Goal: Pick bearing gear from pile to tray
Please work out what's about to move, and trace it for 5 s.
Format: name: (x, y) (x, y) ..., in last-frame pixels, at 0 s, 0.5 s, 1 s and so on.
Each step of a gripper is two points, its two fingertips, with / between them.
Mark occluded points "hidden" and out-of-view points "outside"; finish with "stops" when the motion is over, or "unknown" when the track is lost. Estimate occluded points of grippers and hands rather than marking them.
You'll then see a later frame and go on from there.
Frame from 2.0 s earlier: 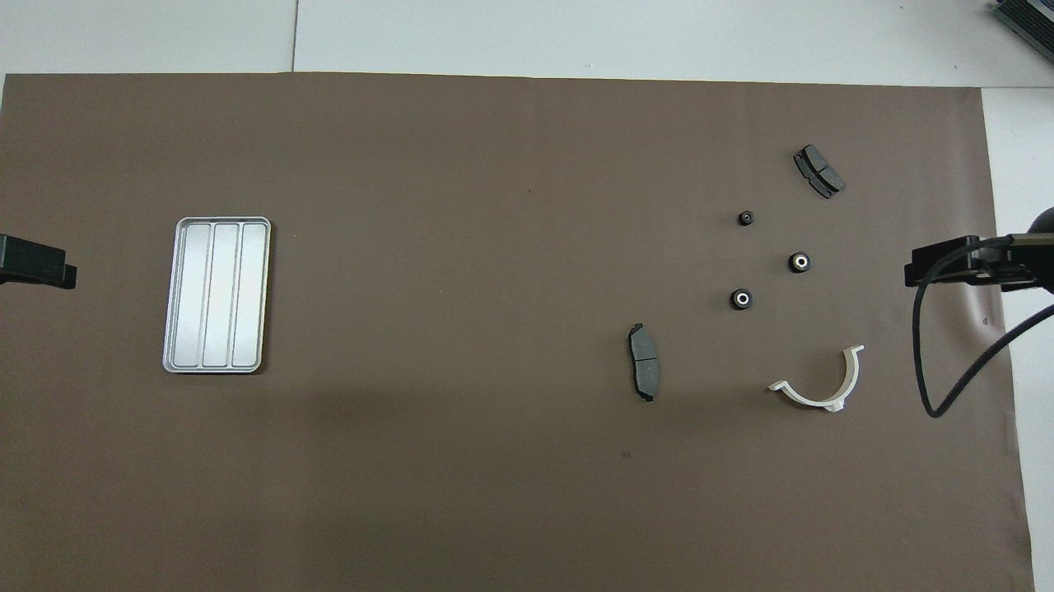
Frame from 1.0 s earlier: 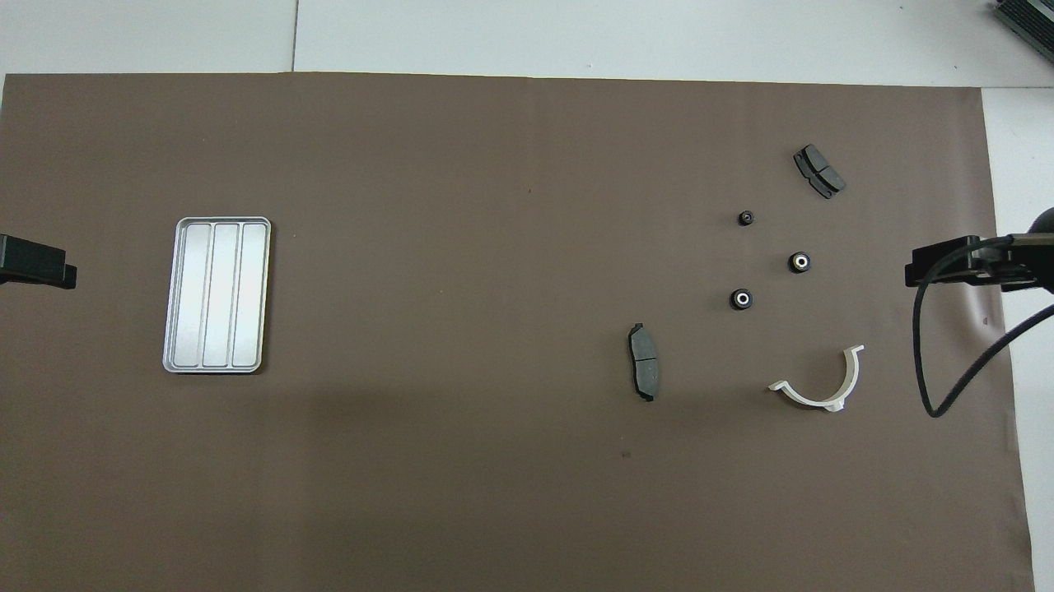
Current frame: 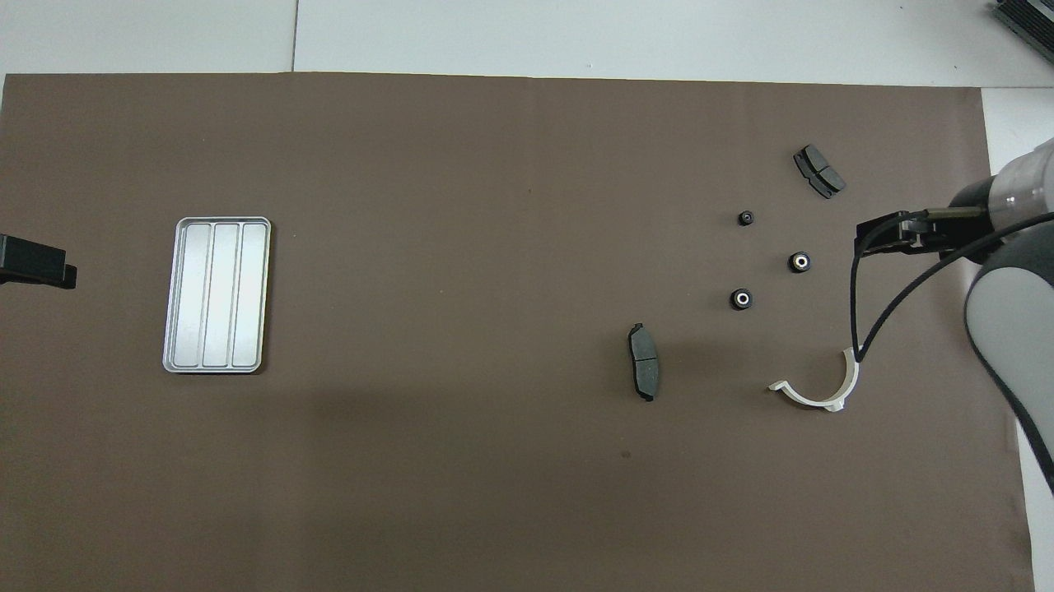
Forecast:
black bearing gear: (799, 261) (799, 261) (799, 261) (799, 261) hidden hidden hidden hidden hidden (499, 281) (499, 281)
robot's left gripper: (61, 276)/outside (61, 276)/outside (61, 276)/outside (61, 276)/outside (61, 276)/outside (61, 276)/outside (61, 276)/outside (61, 276)/outside (67, 276)/outside (194, 272)/(104, 265) (369, 244)/(297, 234)
robot's right gripper: (944, 250)/(863, 248) (865, 243)/(805, 252) (842, 250)/(789, 265) (826, 256)/(782, 269) (806, 256)/(787, 262) (784, 241)/(762, 245) (625, 253)/(601, 251) (518, 285)/(497, 282) (520, 280)/(485, 275) (625, 219)/(564, 208) (755, 233)/(695, 243)

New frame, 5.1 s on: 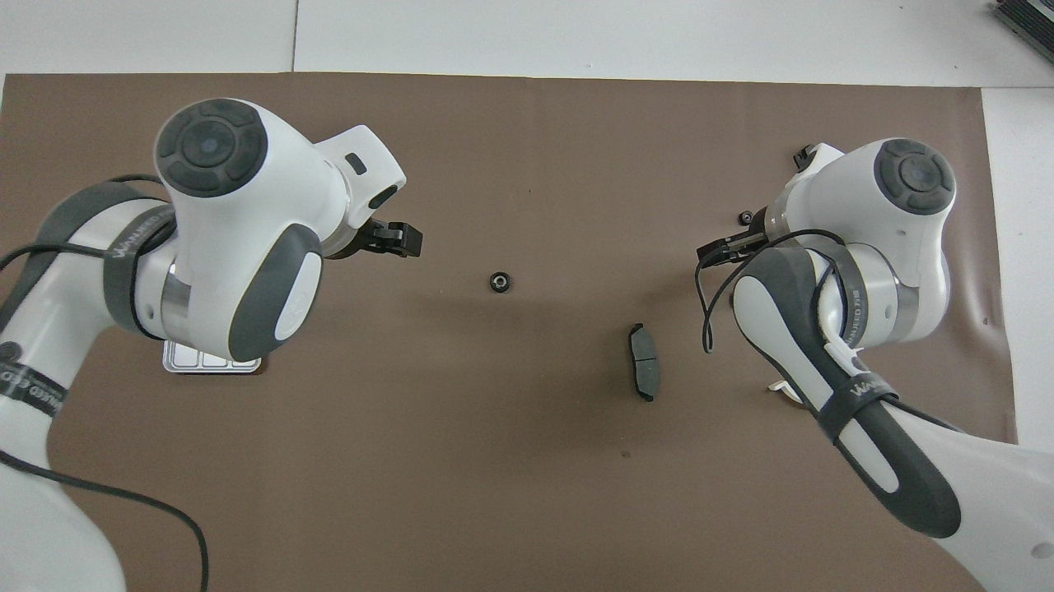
black bearing gear: (499, 281) (499, 281) hidden hidden hidden hidden hidden hidden hidden hidden (199, 317)
robot's left gripper: (401, 245)/(333, 236) (494, 259)/(436, 256) (525, 274)/(471, 271) (513, 284)/(477, 281) (499, 271)/(478, 270) (403, 241)/(379, 243) (252, 255)/(227, 256) (215, 295)/(191, 297) (206, 308)/(183, 311) (201, 311)/(179, 315) (213, 302)/(154, 312)
robot's right gripper: (766, 245)/(710, 259) (763, 276)/(712, 296) (755, 290)/(716, 306) (763, 299)/(727, 315) (762, 299)/(726, 314) (761, 293)/(726, 308) (750, 298)/(733, 305) (747, 285)/(728, 290) (640, 261)/(618, 260) (524, 275)/(503, 271) (514, 285)/(478, 279)

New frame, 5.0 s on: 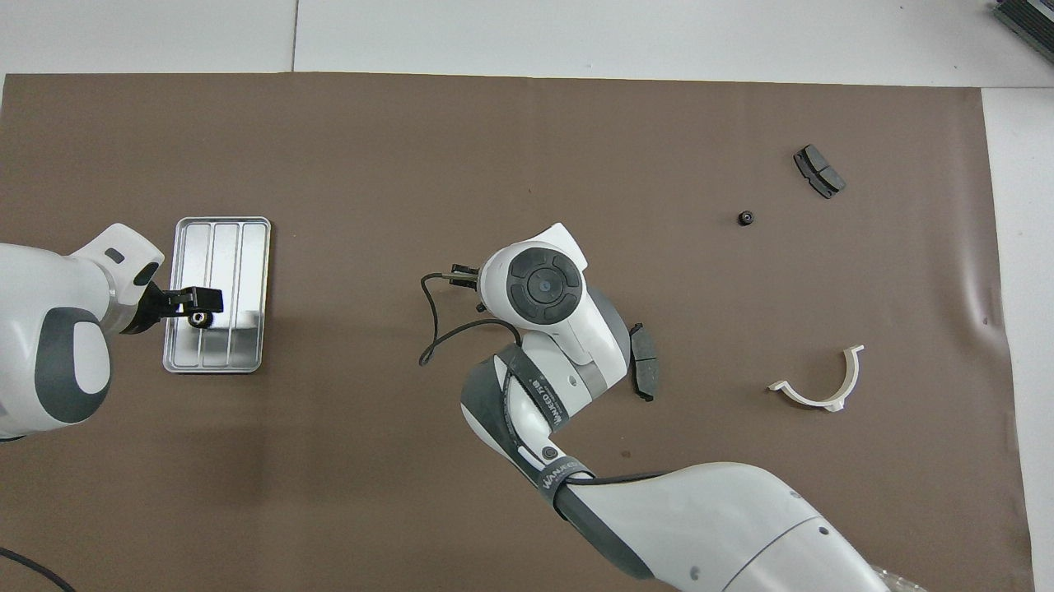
black bearing gear: hidden (487, 285) (487, 285) (487, 285) hidden hidden hidden hidden hidden hidden (229, 335)
robot's left gripper: (213, 302)/(154, 312) (244, 269)/(180, 270) (378, 255)/(316, 246) (480, 251)/(423, 242) (509, 284)/(454, 273) (504, 286)/(460, 278) (498, 275)/(477, 271) (460, 269)/(439, 266) (323, 277)/(301, 277) (240, 294)/(219, 295) (231, 327)/(210, 329)
robot's right gripper: (513, 286)/(478, 279) (625, 226)/(564, 216) (771, 194)/(710, 200) (775, 210)/(719, 217) (757, 215)/(730, 219) (761, 218)/(736, 221) (752, 220)/(739, 222) (751, 207)/(736, 209) (614, 221)/(599, 220) (514, 251)/(500, 248) (519, 253)/(484, 247)

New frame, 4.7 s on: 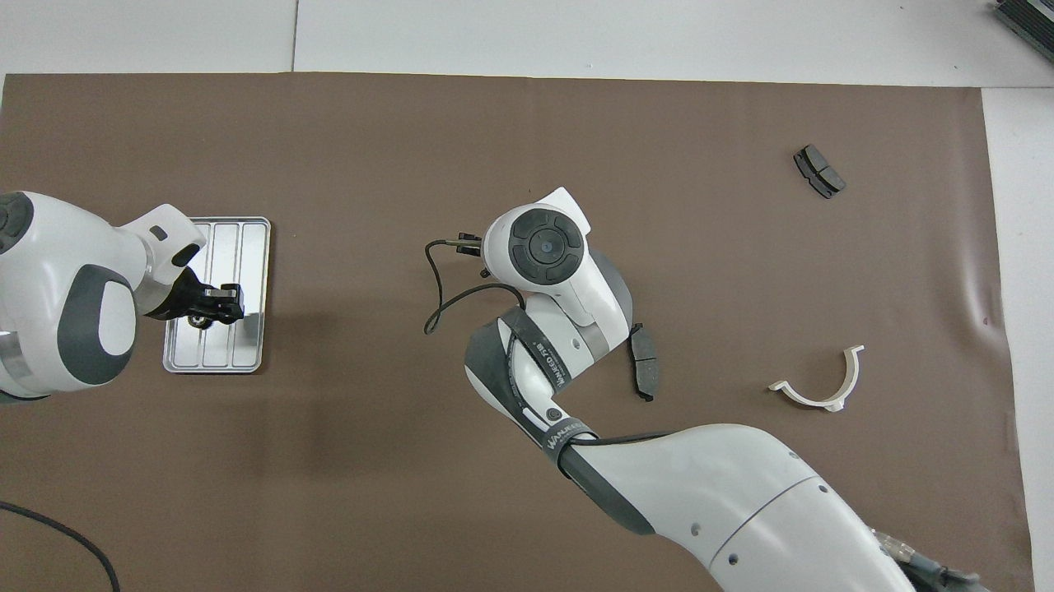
robot's left gripper: (236, 308)/(214, 310) (235, 330)/(213, 332) (250, 313)/(192, 318) (343, 285)/(280, 278) (423, 245)/(361, 233) (496, 231)/(439, 214) (505, 238)/(461, 224) (508, 240)/(465, 226) (507, 246)/(466, 232) (510, 256)/(472, 241) (511, 257)/(478, 241)
robot's right gripper: (507, 252)/(493, 249) (539, 246)/(486, 236) (680, 175)/(619, 164) (818, 173)/(748, 168) (913, 203)/(837, 197) (984, 247)/(894, 241) (990, 262)/(898, 256) (1014, 271)/(921, 263) (1015, 275)/(921, 267) (1003, 277)/(911, 268) (1000, 281)/(909, 272)

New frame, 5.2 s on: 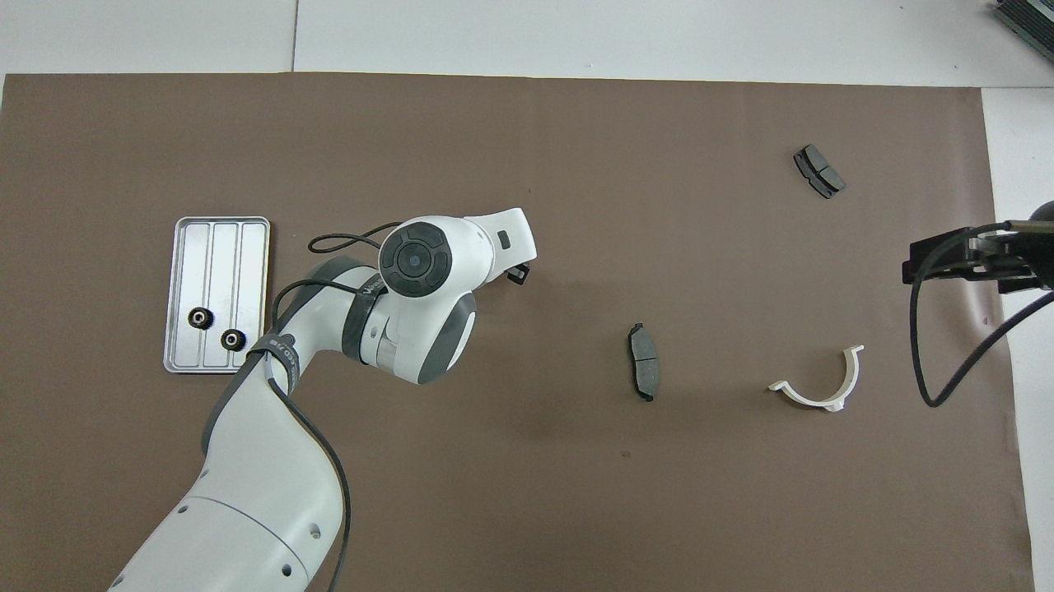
robot's left gripper: (511, 258)/(478, 240) (508, 256)/(483, 241) (503, 256)/(492, 249) (424, 254)/(410, 248) (291, 282)/(276, 280) (228, 274)/(213, 273) (217, 266)/(203, 266) (227, 260)/(195, 261) (231, 265)/(171, 266) (184, 278)/(114, 275) (105, 264)/(17, 254)

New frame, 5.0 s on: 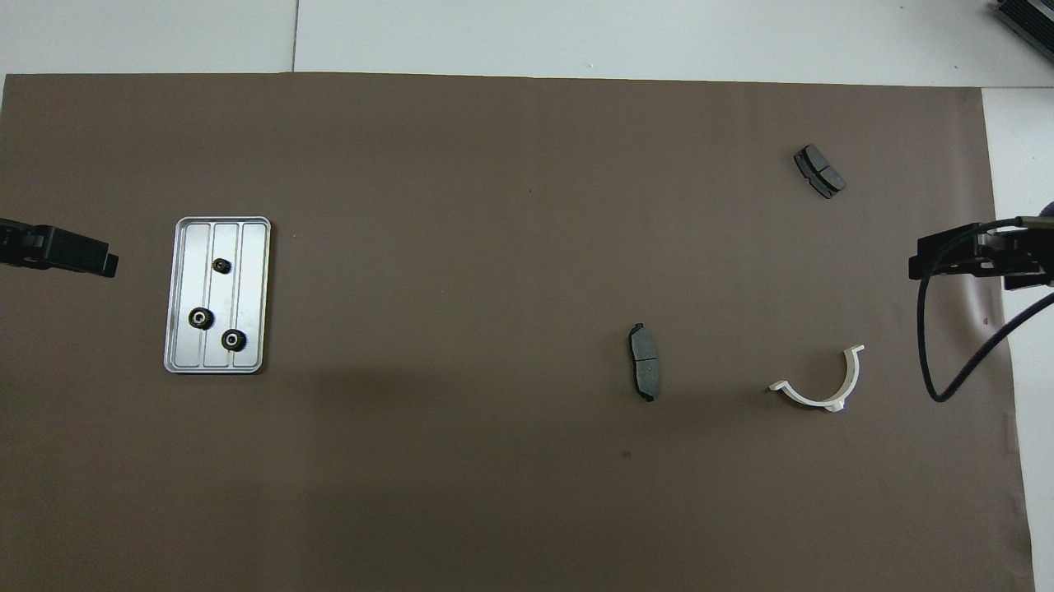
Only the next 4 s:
robot's left gripper: (106, 264)/(18, 254) (74, 265)/outside (75, 270)/outside (62, 273)/outside (44, 290)/outside (39, 301)/outside (60, 289)/outside (73, 287)/outside unknown

